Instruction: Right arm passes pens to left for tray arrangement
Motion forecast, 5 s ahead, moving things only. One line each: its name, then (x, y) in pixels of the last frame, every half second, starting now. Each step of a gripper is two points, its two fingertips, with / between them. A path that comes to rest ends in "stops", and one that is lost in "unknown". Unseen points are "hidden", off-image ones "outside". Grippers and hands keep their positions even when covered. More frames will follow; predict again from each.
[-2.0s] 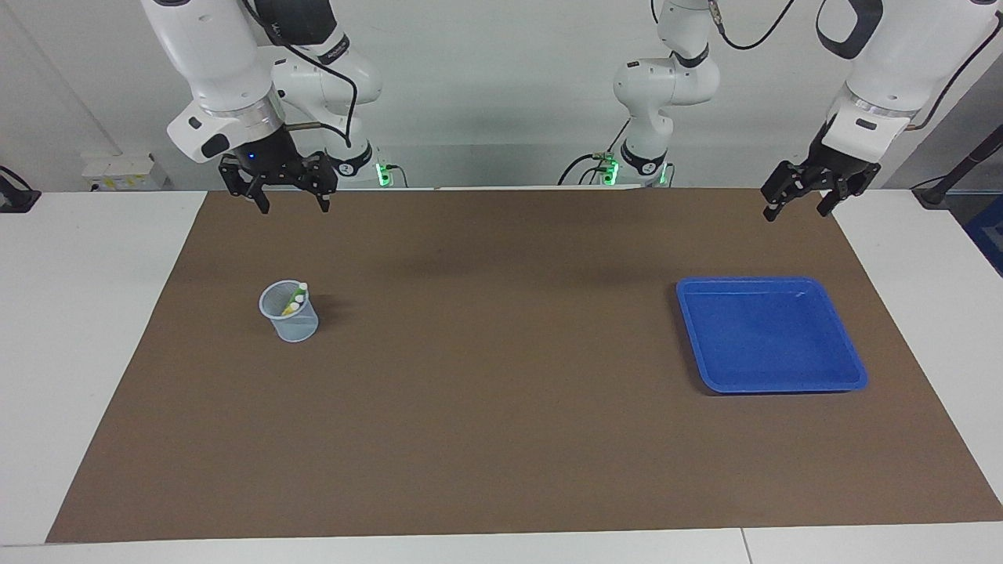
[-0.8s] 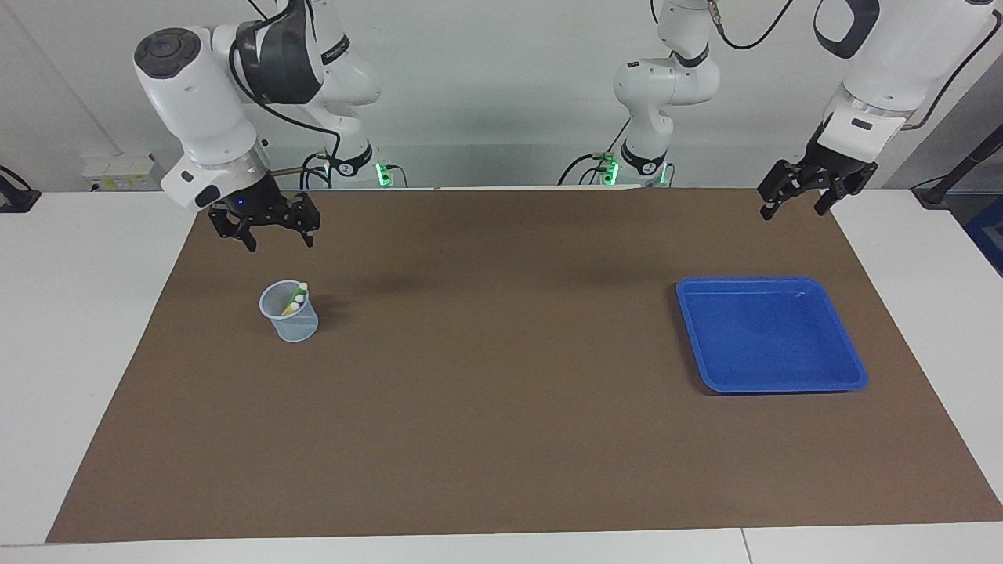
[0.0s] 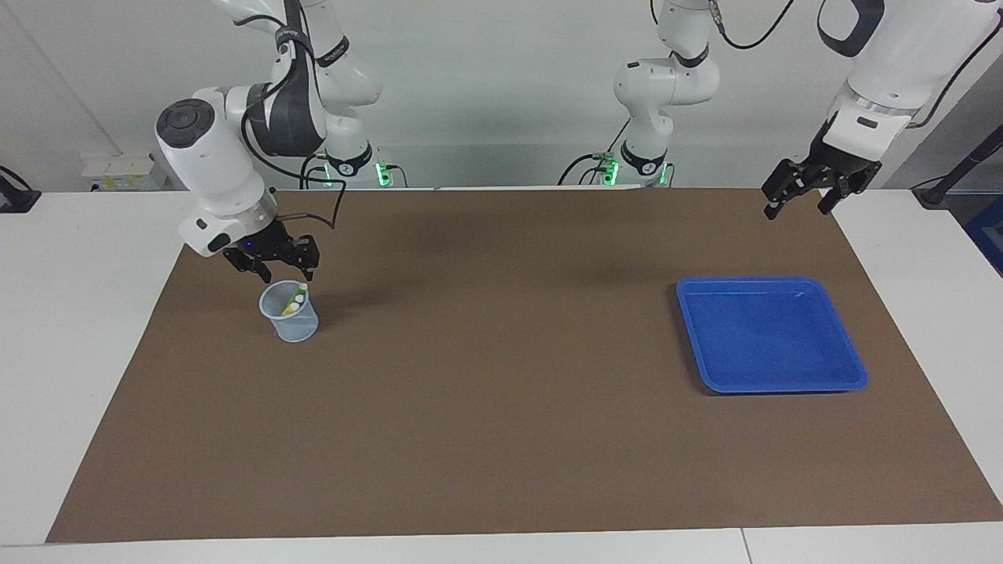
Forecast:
purple pen: (291, 310) (291, 310) (291, 310) (291, 310) (292, 310) (293, 310) (293, 304) (271, 257) (317, 237) (403, 242) (480, 234)
robot's left gripper: (772, 215)/(822, 210) (773, 215)/(823, 210) (774, 215)/(824, 210) (770, 215)/(819, 210) (742, 219)/(786, 215) (738, 220)/(779, 215) (732, 221)/(771, 214) (729, 216)/(766, 208) (701, 213)/(726, 208) (646, 214)/(664, 213) (621, 223)/(627, 215)
robot's right gripper: (270, 280)/(310, 278) (286, 305)/(321, 304) (292, 300)/(322, 300) (290, 300)/(318, 300) (291, 300)/(310, 301) (289, 301)/(303, 302) (288, 291)/(297, 291) (260, 245)/(270, 244) (304, 221)/(315, 219) (384, 228)/(393, 226) (472, 214)/(481, 213)

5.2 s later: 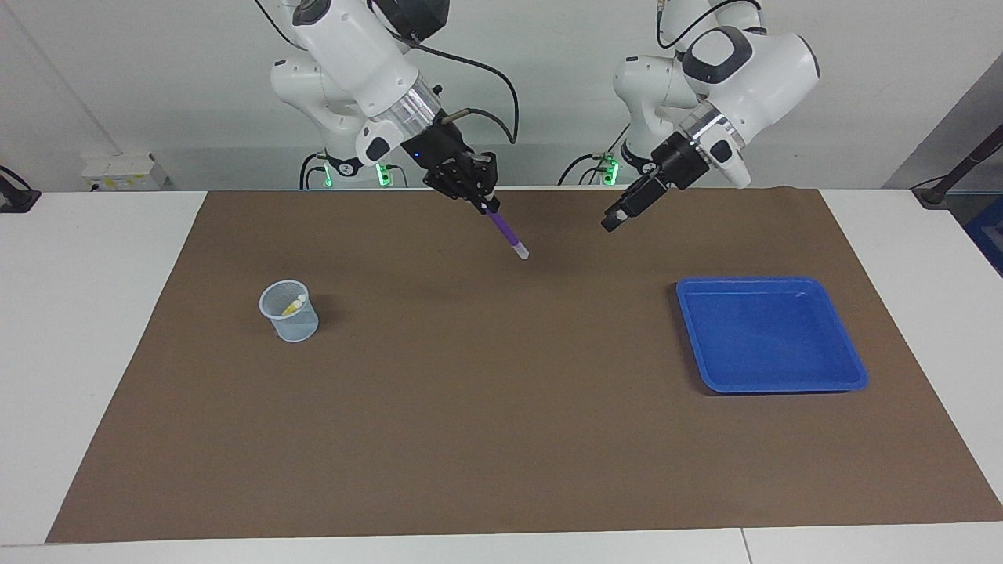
purple pen: (505, 229) (544, 227) (550, 227) (550, 227) (550, 227) (550, 227) (550, 227) (550, 227) (544, 226) (565, 224) (621, 220)
robot's left gripper: (606, 228)/(607, 218) (588, 240)/(575, 225) (575, 241)/(560, 225) (570, 241)/(552, 225) (563, 242)/(549, 230) (555, 240)/(547, 232) (549, 236)/(545, 233) (548, 236)/(544, 233) (543, 234)/(539, 231) (561, 229)/(562, 226) (615, 222)/(619, 220)
robot's right gripper: (489, 210)/(497, 209) (527, 209)/(534, 207) (533, 209)/(540, 208) (533, 209)/(540, 208) (533, 210)/(540, 208) (533, 210)/(540, 209) (532, 210)/(539, 209) (530, 211)/(539, 210) (499, 213)/(534, 209) (402, 223)/(447, 219) (317, 233)/(368, 224)

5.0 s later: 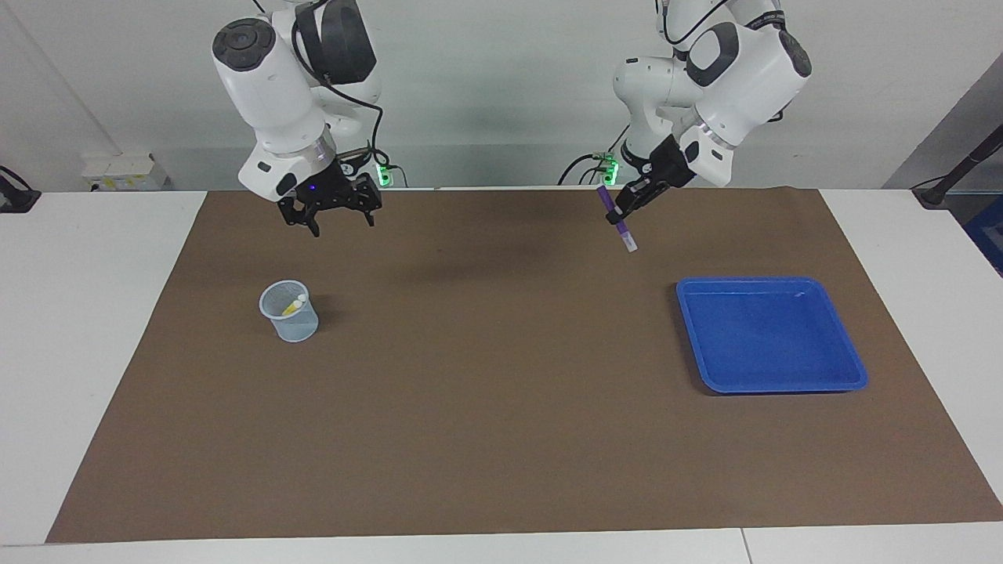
purple pen: (617, 219) (673, 226) (709, 251) (717, 278) (727, 300) (725, 322) (718, 322) stops
robot's left gripper: (610, 222)/(615, 220) (671, 228)/(677, 228) (702, 248)/(710, 249) (710, 277)/(718, 277) (721, 299)/(728, 299) (718, 324)/(726, 324) (712, 322)/(719, 322) (711, 322)/(719, 322) (703, 322)/(727, 322) (706, 323)/(735, 323) (714, 318)/(747, 314)
robot's right gripper: (321, 232)/(371, 223) (293, 239)/(345, 228) (287, 245)/(340, 230) (282, 274)/(333, 260) (284, 287)/(325, 277) (293, 293)/(326, 288) (282, 295)/(315, 292) (279, 299)/(311, 295) (280, 303)/(310, 299) (286, 303)/(304, 301) (284, 300)/(294, 299)

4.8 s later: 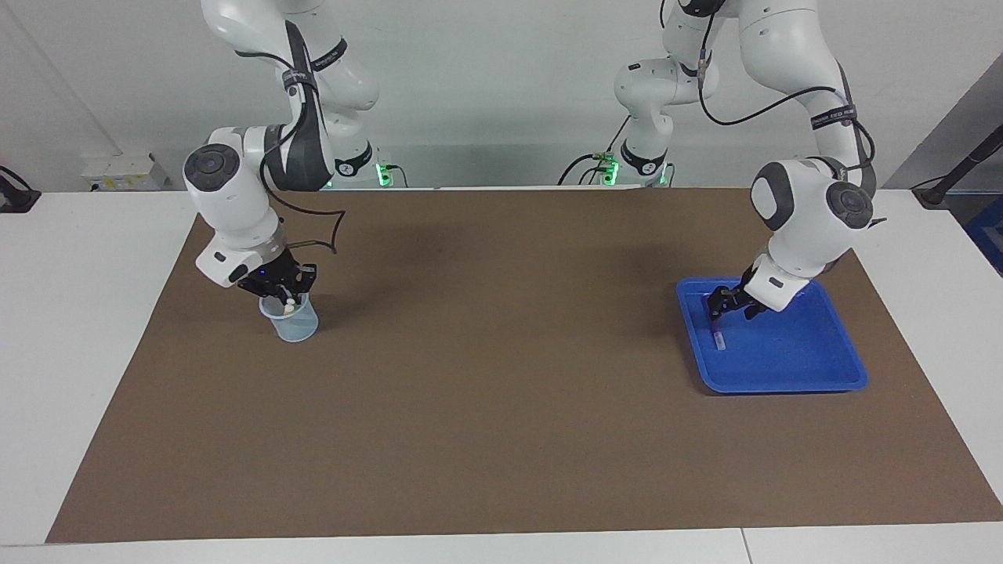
green pen: (291, 309) (288, 297) (287, 257) (332, 239) (406, 235) (465, 240) (507, 243) (540, 248) (560, 248) stops
robot's left gripper: (714, 319)/(746, 318) (710, 314)/(742, 308) (693, 291)/(723, 283) (682, 271)/(714, 260) (669, 259)/(693, 245) (656, 259)/(666, 238) (627, 265)/(622, 241) (601, 273)/(584, 247) (581, 265)/(559, 240) (582, 270)/(561, 249) (569, 265)/(558, 254)
robot's right gripper: (287, 303)/(299, 301) (279, 293)/(289, 291) (272, 252)/(282, 250) (317, 232)/(327, 229) (394, 226)/(404, 223) (446, 232)/(455, 230) (490, 233)/(499, 231) (525, 235)/(533, 233) (544, 235)/(552, 233) stops

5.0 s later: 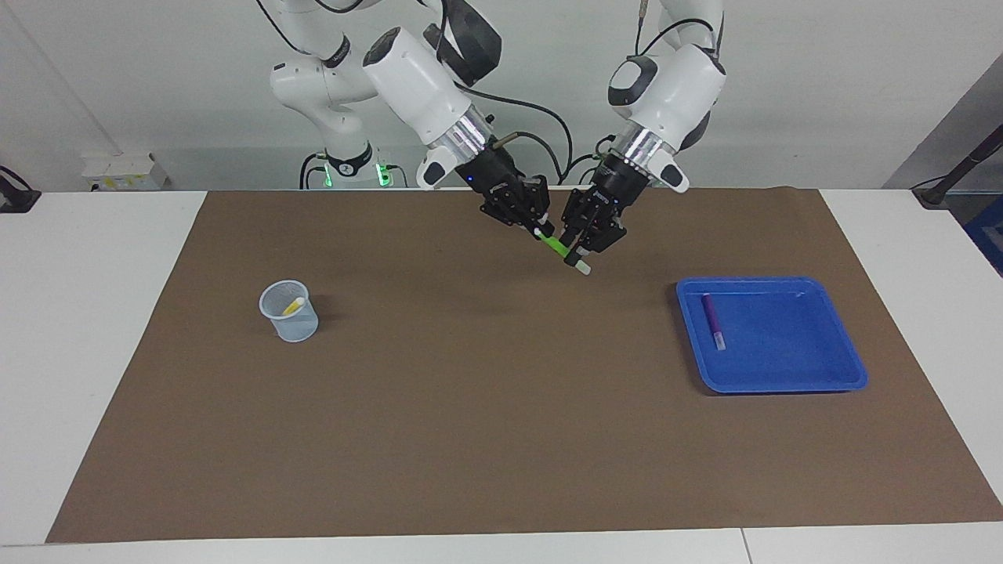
green pen: (563, 251) (559, 252) (559, 252) (561, 250) (586, 242) (640, 235) (698, 235) (728, 248) (747, 267) (752, 286) (751, 307)
robot's left gripper: (569, 265)/(559, 254) (563, 261)/(558, 256) (562, 261)/(557, 255) (561, 259)/(557, 254) (585, 250)/(585, 245) (639, 241)/(642, 238) (694, 239)/(700, 238) (723, 252)/(730, 251) (742, 271)/(750, 270) (747, 290)/(754, 290) (746, 311)/(754, 311)
robot's right gripper: (543, 237)/(551, 235) (542, 238)/(550, 236) (538, 239)/(552, 235) (504, 232)/(545, 224) (408, 234)/(456, 223) (320, 265)/(370, 248) (291, 294)/(339, 278) (282, 308)/(328, 291) (282, 310)/(318, 298) (288, 309)/(314, 300) (286, 309)/(310, 300)

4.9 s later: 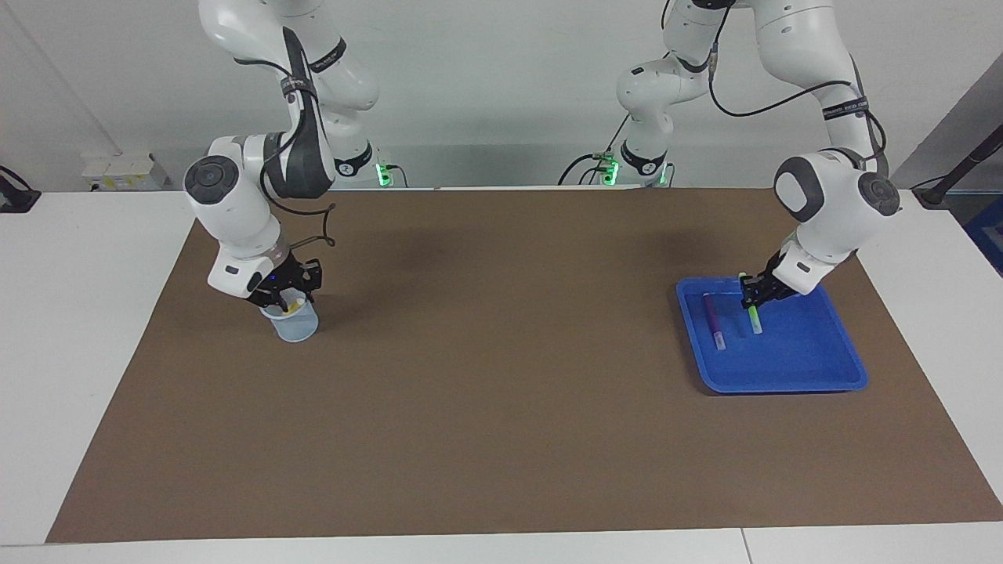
yellow pen: (291, 310) (291, 310) (291, 310) (291, 305) (283, 290) (317, 269) (356, 250) (438, 243) (506, 244) (552, 242) (585, 244)
robot's left gripper: (745, 307)/(753, 307) (745, 320)/(753, 320) (750, 324)/(758, 324) (746, 325)/(766, 325) (750, 326)/(770, 326) (755, 319)/(776, 318) (748, 309)/(765, 304) (728, 305)/(733, 293) (712, 292)/(707, 272) (692, 281)/(676, 260) (645, 265)/(629, 241)
robot's right gripper: (287, 309)/(311, 300) (293, 308)/(308, 302) (293, 307)/(306, 303) (288, 304)/(298, 300) (271, 289)/(281, 284) (281, 258)/(292, 253) (350, 248)/(360, 243) (427, 239)/(438, 235) (492, 238)/(502, 236) (529, 233)/(538, 232) (564, 235)/(572, 234)

